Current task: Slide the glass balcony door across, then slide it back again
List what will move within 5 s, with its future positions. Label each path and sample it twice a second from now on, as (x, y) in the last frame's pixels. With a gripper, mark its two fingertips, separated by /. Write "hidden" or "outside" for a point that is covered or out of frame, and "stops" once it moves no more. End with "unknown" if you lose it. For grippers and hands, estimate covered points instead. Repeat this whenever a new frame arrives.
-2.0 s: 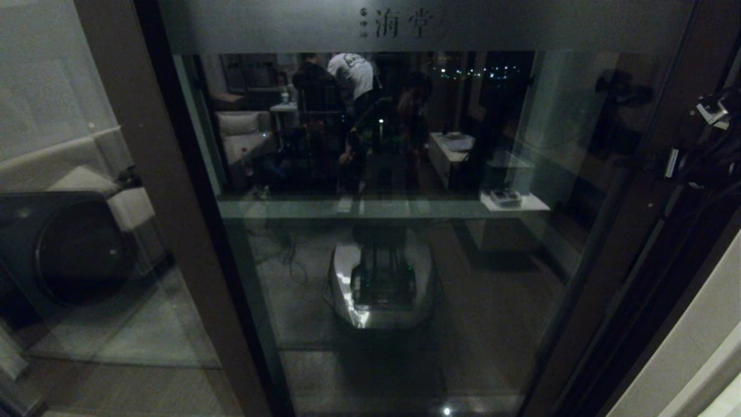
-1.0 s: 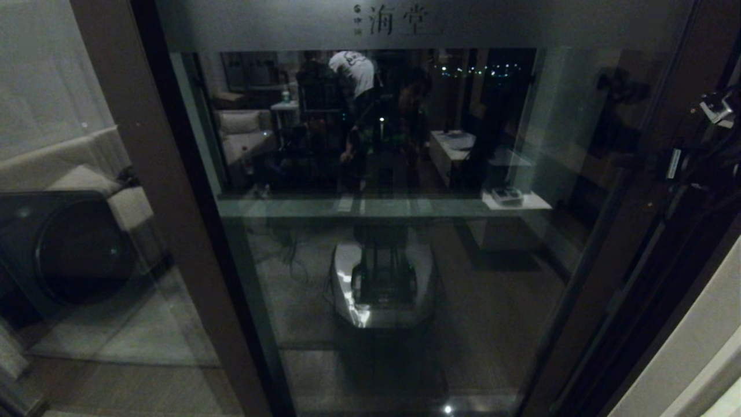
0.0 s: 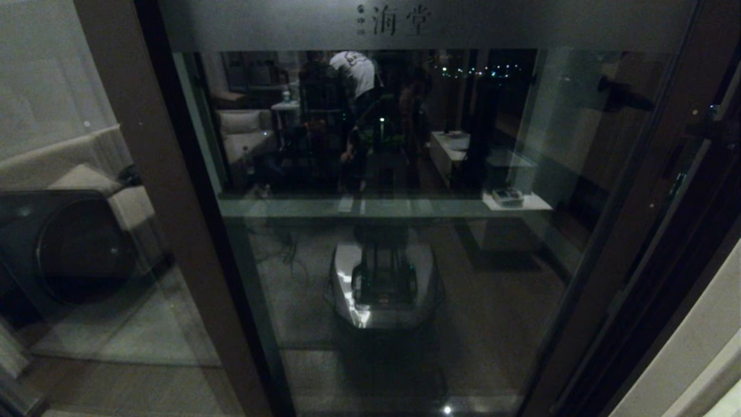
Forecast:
sliding glass door: (433, 191) (433, 191) (433, 191) (433, 191) (433, 191) (423, 191) (399, 191) (388, 191) (375, 191) (360, 191) (344, 191)
robot's right gripper: (703, 116)/(706, 116) (709, 109)/(711, 109) (698, 121)/(701, 121) (679, 132)/(681, 133) (640, 149)/(642, 149) (623, 154)/(625, 154) (614, 152)/(615, 153) (612, 145)/(613, 145) (593, 131)/(595, 132) (588, 123)/(590, 123) (563, 131)/(564, 131)

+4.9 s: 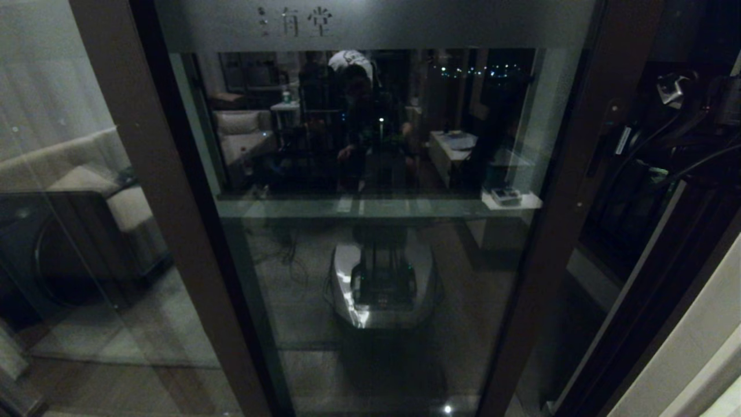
sliding glass door: (347, 191) (320, 191) (281, 191) (265, 191) (248, 191) (239, 191) (230, 191) (221, 191) (212, 191) (204, 191) (201, 191)
robot's right gripper: (565, 131)/(566, 131) (536, 130)/(537, 130) (505, 134)/(506, 134) (482, 138)/(483, 138) (466, 140)/(467, 140) (451, 146)/(452, 146) (431, 151)/(432, 151) (414, 159)/(416, 158) (400, 161)/(401, 161) (386, 157)/(387, 157) (374, 158)/(376, 158)

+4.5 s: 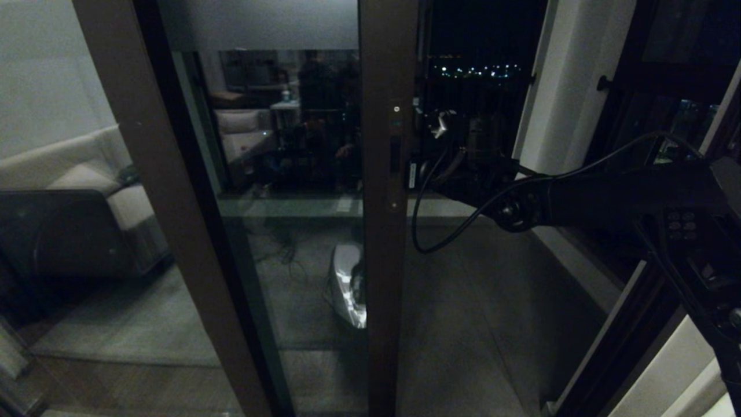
robot's right gripper: (385, 157)/(386, 157) (374, 158)/(375, 158) (372, 167)/(374, 167) (431, 174)/(432, 174) (689, 156)/(692, 155) outside outside outside outside stops

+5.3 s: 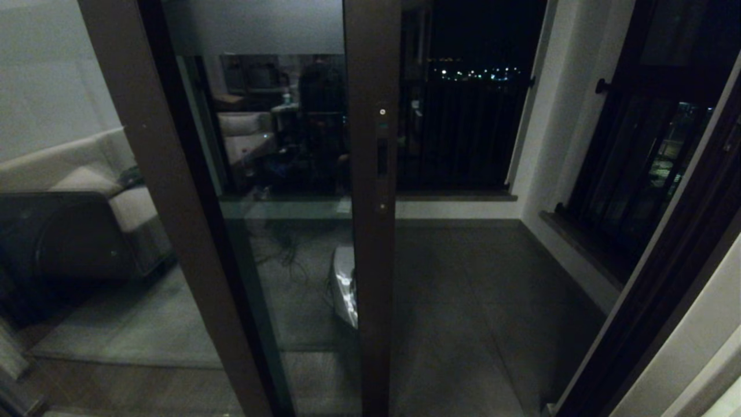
sliding glass door: (197, 191) (197, 191) (197, 191) (197, 191) (197, 191) (197, 191) (197, 191) (193, 192) (190, 193) (184, 194) (179, 195)
robot's left gripper: outside (21, 282)/(21, 284) (199, 130)/(200, 129) (366, 83)/(369, 82) (437, 122)/(439, 121) (447, 142)/(449, 142) (418, 144)/(420, 144) (391, 140)/(392, 140) (379, 136)/(381, 136) (373, 128)/(375, 128) (360, 126)/(362, 126)

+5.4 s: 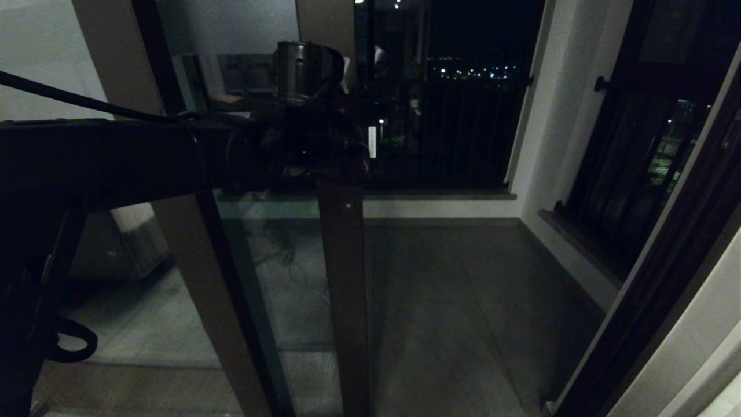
sliding glass door: (176, 196) (170, 197) (161, 198) (151, 200) (142, 202) (138, 203) (135, 203) (130, 204) (126, 205) stops
robot's left gripper: (350, 124)/(352, 124) (339, 119)/(341, 119) (318, 118)/(319, 118) (305, 111)/(306, 111) (292, 113)/(294, 113) (284, 116)/(285, 116) (270, 118)/(272, 118) (263, 124)/(264, 124) (258, 121)/(260, 121) (251, 116)/(253, 116) (165, 116)/(168, 116)

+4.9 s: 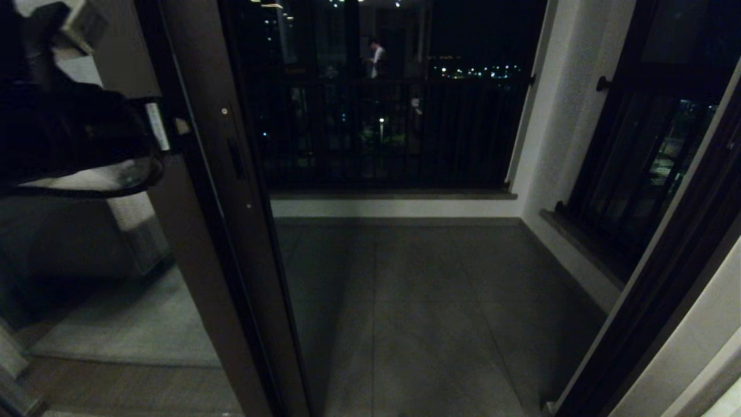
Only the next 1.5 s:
robot's left gripper: (187, 113)/(189, 113) outside outside outside

